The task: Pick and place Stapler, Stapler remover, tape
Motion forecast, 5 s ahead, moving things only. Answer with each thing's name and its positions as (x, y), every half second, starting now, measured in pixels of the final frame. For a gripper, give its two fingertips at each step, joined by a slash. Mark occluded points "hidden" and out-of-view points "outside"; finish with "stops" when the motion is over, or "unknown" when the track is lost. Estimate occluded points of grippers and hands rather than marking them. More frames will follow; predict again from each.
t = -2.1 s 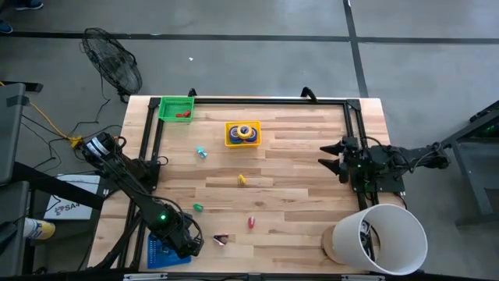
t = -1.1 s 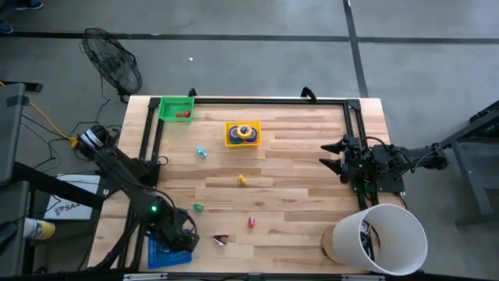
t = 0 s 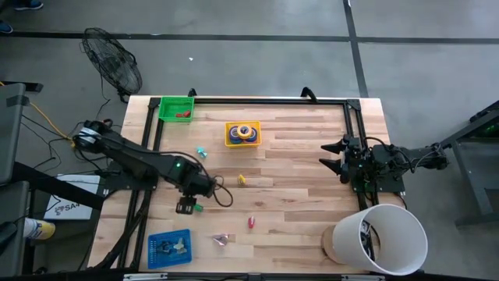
robot's left gripper: (197, 188)/(194, 201) (198, 197)/(194, 208) (201, 200)/(196, 210) (201, 202)/(196, 213) (200, 205)/(199, 207) (199, 182)/(199, 185) (191, 143)/(193, 145) (183, 114)/(186, 115) (179, 107)/(182, 107) (179, 108)/(185, 107) (187, 109)/(195, 109)

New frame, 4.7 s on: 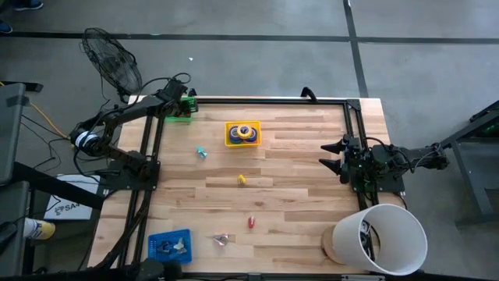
robot's left gripper: (179, 109)/(186, 108) (197, 114)/(203, 116) (200, 138)/(202, 144) (200, 143)/(199, 151) (201, 144)/(199, 152) (200, 147)/(202, 154) (205, 143)/(207, 150) (204, 144)/(203, 151) (205, 147)/(204, 154) (209, 151)/(207, 156) (202, 162)/(202, 164)

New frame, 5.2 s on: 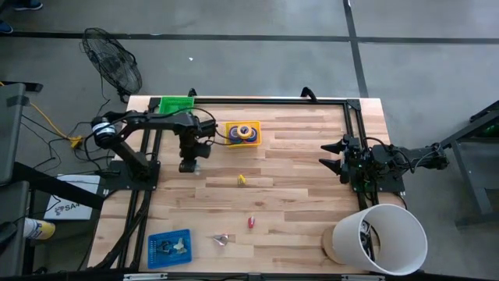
teal mini stapler: (196, 168) (200, 181) hidden hidden (180, 245) hidden (181, 245) stops
robot's left gripper: (192, 169)/(191, 171) (195, 180)/(195, 181) (182, 203)/(183, 204) (171, 231)/(171, 233) (164, 244)/(165, 246) (162, 238)/(164, 245) (163, 239)/(165, 245) (175, 233)/(177, 239) (202, 220)/(202, 227) (214, 215)/(210, 226) (216, 226)/(208, 239)

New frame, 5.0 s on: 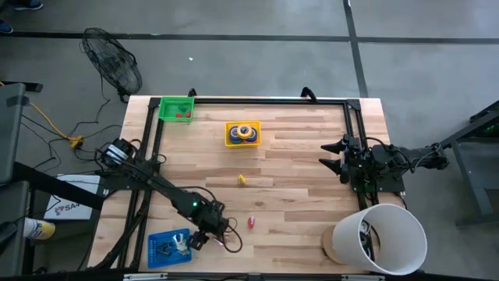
robot's left gripper: (216, 226)/(208, 239) (219, 229)/(212, 242) (226, 233)/(219, 247) (228, 236)/(223, 245) (223, 233)/(221, 237) (193, 228)/(192, 232) (164, 244)/(163, 249) (167, 247)/(169, 251) (167, 247)/(172, 249) (165, 249)/(171, 251) (164, 250)/(176, 254)

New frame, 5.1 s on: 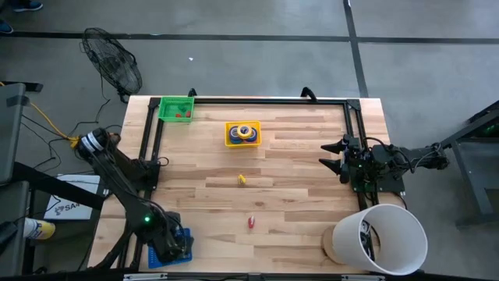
robot's left gripper: (166, 248)/(178, 251) (192, 211)/(202, 217) (217, 173)/(225, 181) (231, 168)/(241, 169) (241, 172)/(251, 173) (252, 169)/(249, 180) (249, 173)/(242, 182) (249, 176)/(241, 184) (248, 174)/(241, 183) (245, 173)/(238, 182) (245, 170)/(243, 181)

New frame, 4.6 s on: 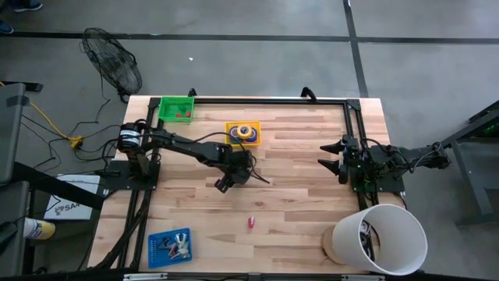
robot's left gripper: (246, 173)/(239, 182) (247, 168)/(248, 180) (242, 169)/(252, 173) (237, 173)/(247, 177) (235, 177)/(245, 181) (235, 180)/(241, 183) (236, 186)/(238, 187) (224, 174)/(226, 175) (208, 152)/(210, 152) (192, 125)/(195, 126) (183, 102)/(185, 102)

